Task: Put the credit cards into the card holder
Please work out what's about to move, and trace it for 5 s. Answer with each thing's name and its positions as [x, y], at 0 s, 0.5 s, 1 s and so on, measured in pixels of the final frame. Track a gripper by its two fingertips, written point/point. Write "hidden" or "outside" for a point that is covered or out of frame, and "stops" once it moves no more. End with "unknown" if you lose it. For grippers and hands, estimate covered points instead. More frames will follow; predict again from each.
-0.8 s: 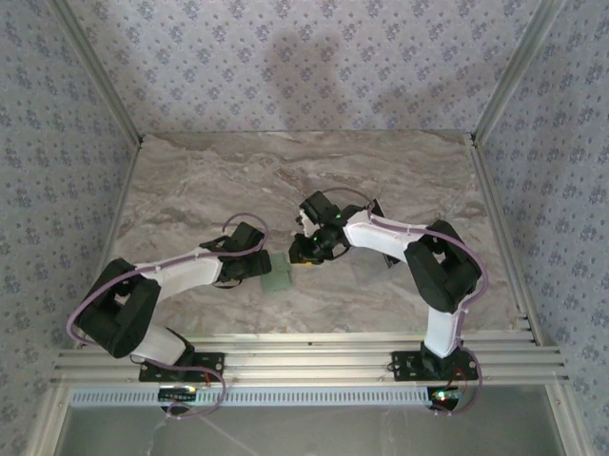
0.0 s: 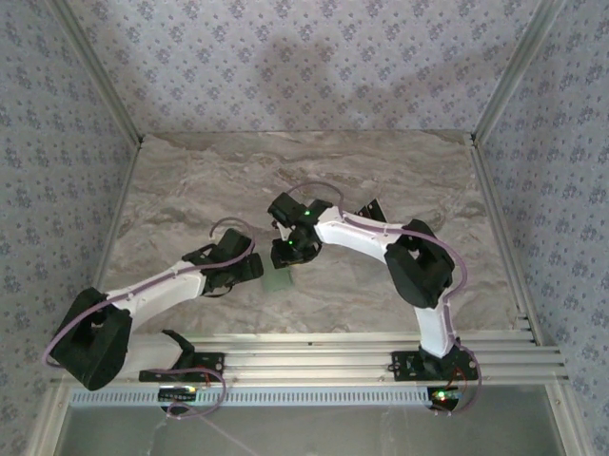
robot's left gripper: [226, 273]/[254, 266] [223, 277]/[251, 269] [222, 278]/[249, 270] [223, 277]/[250, 268] [226, 277]/[253, 269] [227, 277]/[253, 269] [227, 277]/[253, 269] [227, 277]/[253, 269] [227, 277]/[253, 269] [212, 241]/[244, 229] [163, 227]/[199, 220]
robot's right gripper: [280, 265]/[290, 263] [276, 264]/[287, 261] [279, 265]/[285, 263] [282, 264]/[283, 264] [279, 265]/[279, 265] [277, 267]/[277, 267] [276, 269]/[276, 269] [276, 271]/[276, 271] [275, 269]/[277, 269] [262, 215]/[290, 217] [377, 170]/[409, 180]

